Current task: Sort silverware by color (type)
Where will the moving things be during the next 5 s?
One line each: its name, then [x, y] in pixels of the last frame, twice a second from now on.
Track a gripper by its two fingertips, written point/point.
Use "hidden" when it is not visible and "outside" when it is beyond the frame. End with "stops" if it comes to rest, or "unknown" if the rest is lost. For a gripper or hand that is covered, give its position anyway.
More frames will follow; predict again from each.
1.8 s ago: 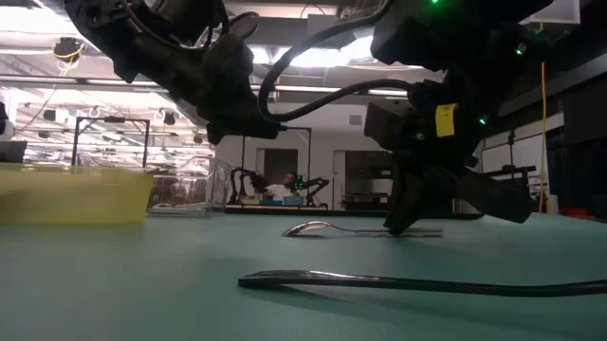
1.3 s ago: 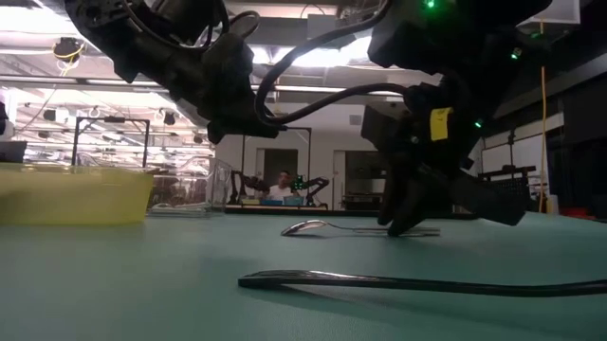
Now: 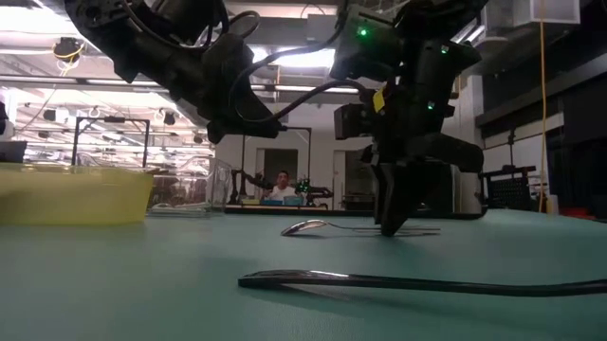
silver spoon: [358, 228] [331, 213] [305, 197] [248, 147] [231, 123] [228, 116] [226, 118] [226, 121] [226, 121] [219, 120] [211, 119]
robot's left gripper: [277, 134]/[279, 128] [277, 135]/[279, 128] [267, 121]/[269, 111] [243, 126]/[247, 113] [238, 130]/[243, 117] [235, 128]/[240, 115] [237, 126]/[239, 119] [237, 125]/[238, 123] [240, 125]/[240, 123] [248, 138]/[248, 136] [254, 130]/[255, 129]
robot's right gripper: [385, 235]/[380, 231] [372, 230]/[372, 230] [326, 208]/[325, 208] [276, 161]/[276, 161] [262, 138]/[262, 138] [257, 129]/[257, 129] [258, 129]/[258, 129] [258, 130]/[258, 129] [259, 134]/[256, 123] [275, 116]/[273, 104] [303, 69]/[304, 59]

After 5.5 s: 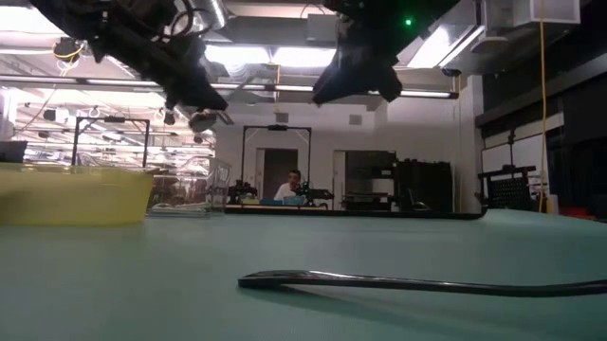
silver spoon: [203, 117] [159, 140] [139, 164] [156, 190] [167, 200] [169, 200] [176, 203] [180, 206] stops
robot's left gripper: [227, 108]/[227, 107] [185, 137]/[185, 137] [151, 167]/[151, 168] [148, 188]/[148, 189] [147, 197]/[146, 198] [147, 197]/[146, 198] [148, 196]/[147, 199] [151, 179]/[150, 182] [183, 134]/[183, 136] [196, 127]/[195, 128] [199, 124]/[197, 125]
robot's right gripper: [316, 100]/[316, 92] [311, 104]/[308, 98] [309, 103]/[306, 97] [309, 103]/[306, 97] [309, 103]/[306, 98] [309, 103]/[306, 98] [309, 103]/[306, 98] [311, 105]/[309, 101] [348, 134]/[345, 136] [443, 99]/[437, 119] [572, 60]/[541, 106]

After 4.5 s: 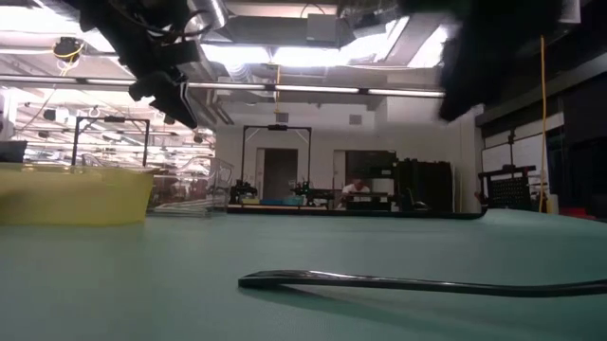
black spoon: [455, 285] [455, 285] [455, 285] [455, 285] [457, 283] [462, 281] [463, 280] [454, 270] [428, 215] [407, 142] [385, 79]
robot's right gripper: [443, 99]/[437, 119] [572, 60]/[541, 106] [565, 209]/[527, 232] [575, 304]/[530, 309] outside/[554, 330] outside/[573, 339] [577, 337]/[574, 336] [528, 281]/[527, 281] [461, 242]/[460, 242] [396, 167]/[396, 167] [391, 75]/[391, 75]

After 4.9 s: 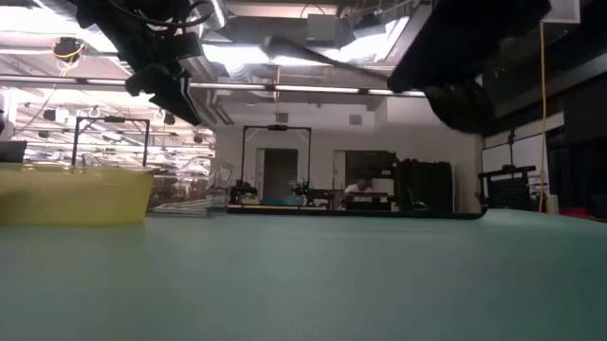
black spoon: [391, 83] [364, 60] [337, 37] [310, 13] [301, 3] [291, 2] [285, 4] [284, 5] [284, 6] [284, 7] [269, 7]
robot's left gripper: [199, 124]/[198, 125] [219, 103]/[217, 102] [230, 82]/[227, 81] [261, 3]/[260, 1] outside outside outside outside outside stops
robot's right gripper: [391, 91]/[391, 91] [382, 64]/[382, 64] [316, 42]/[316, 42] outside outside outside outside outside stops

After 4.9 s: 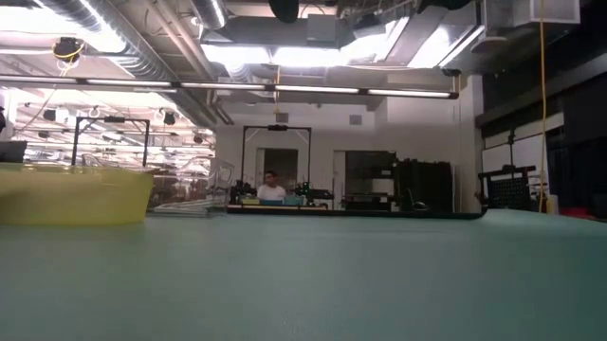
black spoon: [284, 7] [213, 9] [142, 12] [71, 14] hidden hidden hidden hidden hidden hidden hidden
robot's left gripper: outside outside outside [161, 27]/[161, 27] [68, 29]/[68, 29] outside outside outside outside outside [173, 48]/[172, 44]
robot's right gripper: outside outside outside/[322, 1] outside outside/[417, 2] outside outside/[443, 2] [441, 8]/[435, 12] [436, 17]/[430, 20] [437, 13]/[430, 17] outside/[393, 6]

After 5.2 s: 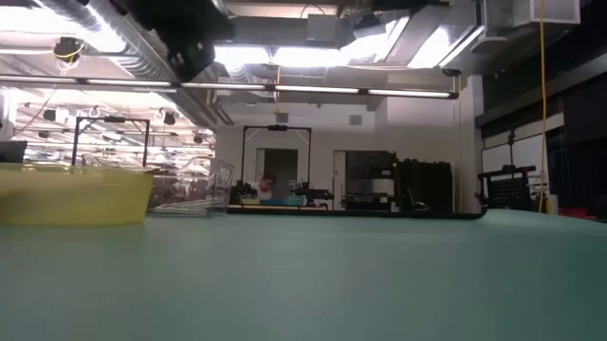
robot's left gripper: [229, 33]/[228, 30] outside outside outside outside outside [122, 9]/[121, 8] [138, 33]/[137, 32] [150, 65]/[149, 64] [154, 79]/[153, 78] [154, 78]/[153, 78]
robot's right gripper: outside/[371, 7] outside outside outside outside outside [520, 16]/[518, 17] [496, 38]/[495, 39] [477, 82]/[476, 83] [477, 90]/[476, 91] [477, 91]/[476, 92]

